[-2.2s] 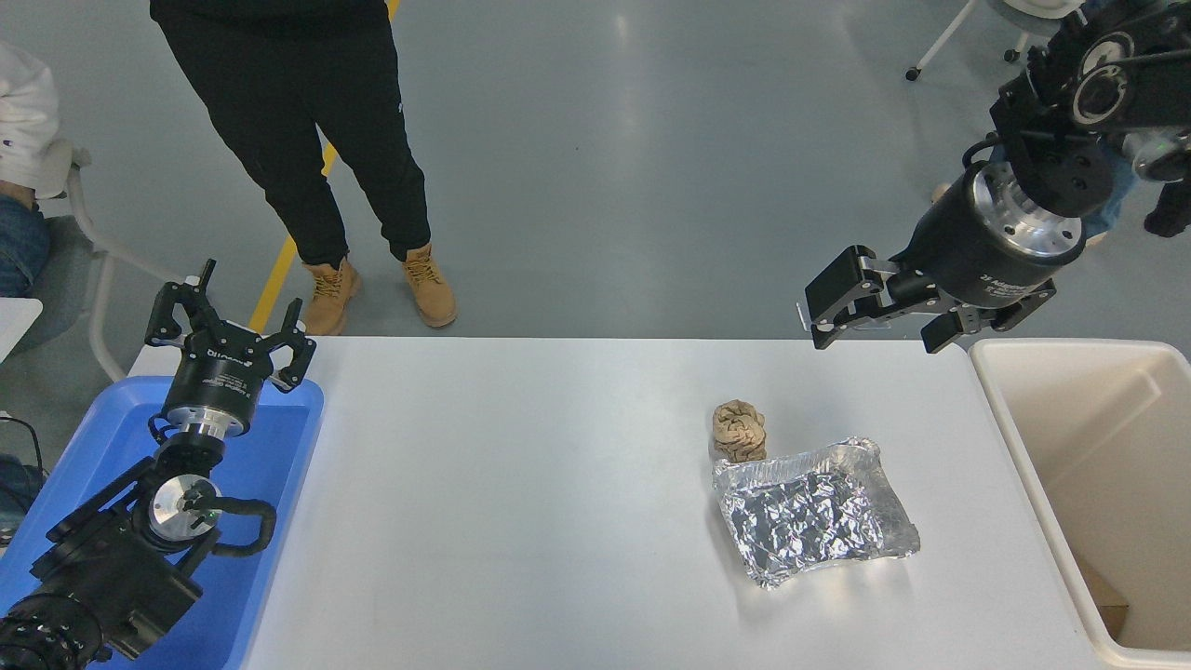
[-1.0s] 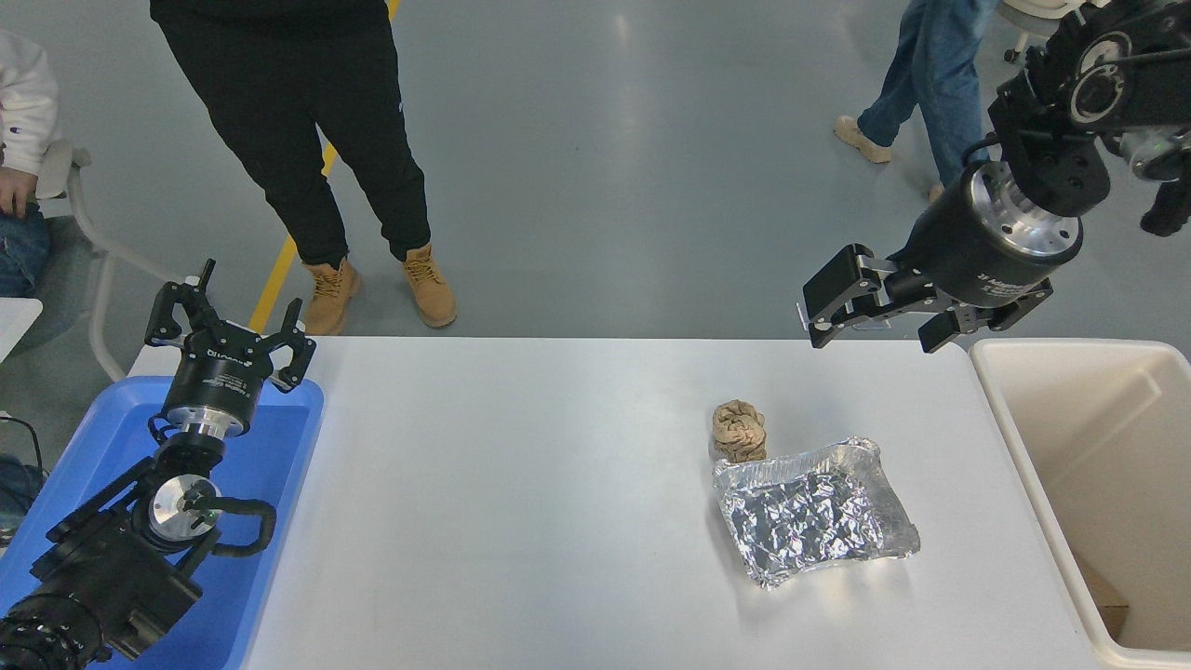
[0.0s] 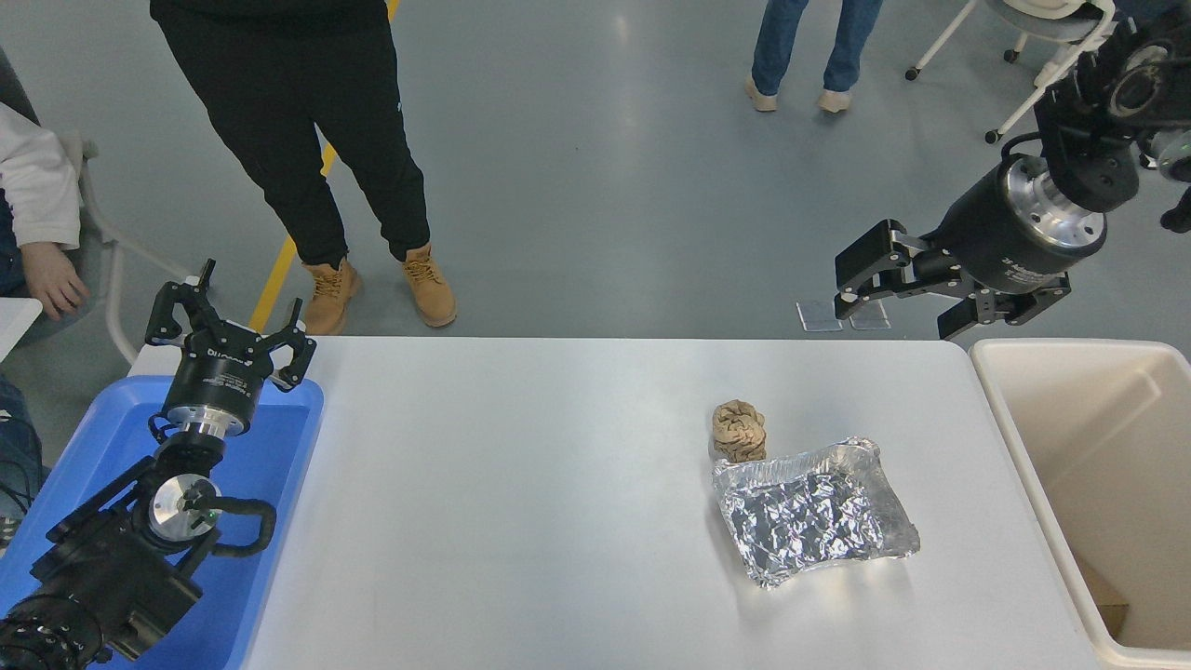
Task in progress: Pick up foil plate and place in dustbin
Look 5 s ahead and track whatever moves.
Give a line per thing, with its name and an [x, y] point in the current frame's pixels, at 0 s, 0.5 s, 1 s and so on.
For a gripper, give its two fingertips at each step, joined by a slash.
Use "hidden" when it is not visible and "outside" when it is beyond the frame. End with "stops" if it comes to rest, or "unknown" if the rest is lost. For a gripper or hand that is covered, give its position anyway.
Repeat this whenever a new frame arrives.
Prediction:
aluminium foil tray: [813, 512] [813, 512] [813, 512] [813, 512] [813, 512] [813, 512] [813, 512] [812, 504] [809, 479] [809, 435] [814, 356]
robot's right gripper: [846, 309]/[942, 328] [856, 284]/[943, 313] [883, 314]/[958, 350] [887, 369]/[956, 403] [877, 451]/[951, 474] [854, 484]/[926, 497] [865, 493]/[920, 500] [882, 504]/[882, 504] [881, 493]/[881, 493] [891, 442]/[891, 442] [896, 358]/[896, 358]

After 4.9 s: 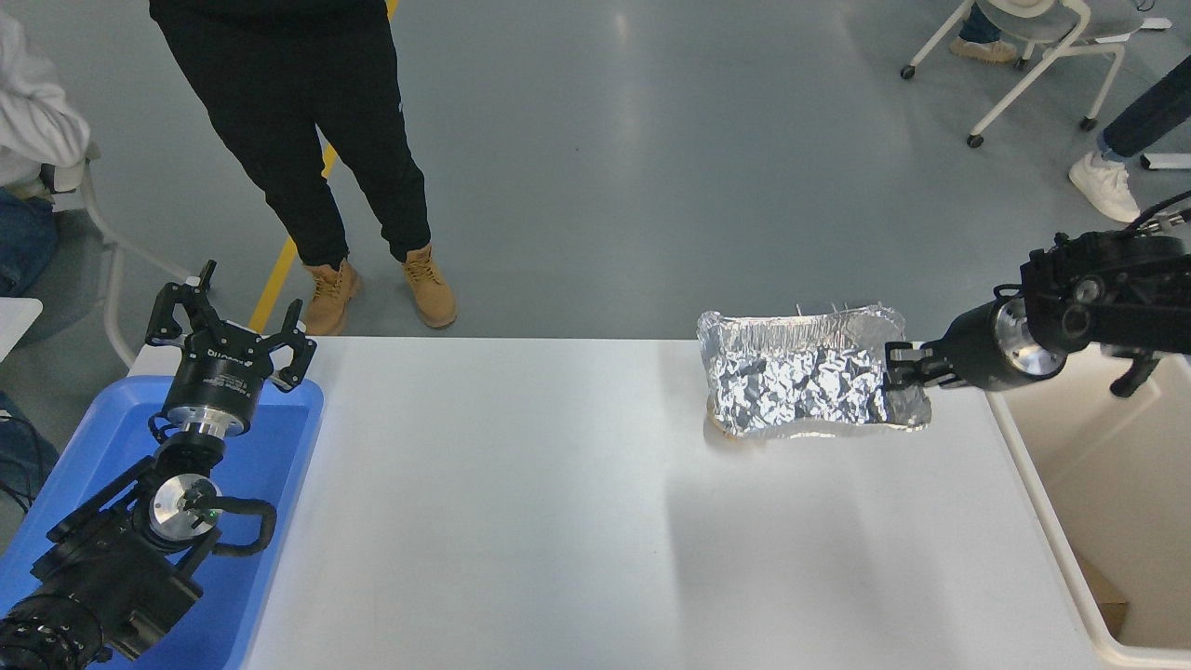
aluminium foil tray: [811, 372] [826, 267] [837, 230] [931, 168] [1082, 157] [1166, 255] [1185, 377] [1182, 447] hidden hidden hidden
robot's right gripper: [894, 376]/[894, 376] [916, 267]/[916, 267] [927, 237]/[927, 237] [1008, 193]/[1008, 193] [1187, 190]/[1187, 190] outside outside outside outside [994, 254]/[1048, 304] [787, 249]/[853, 278]

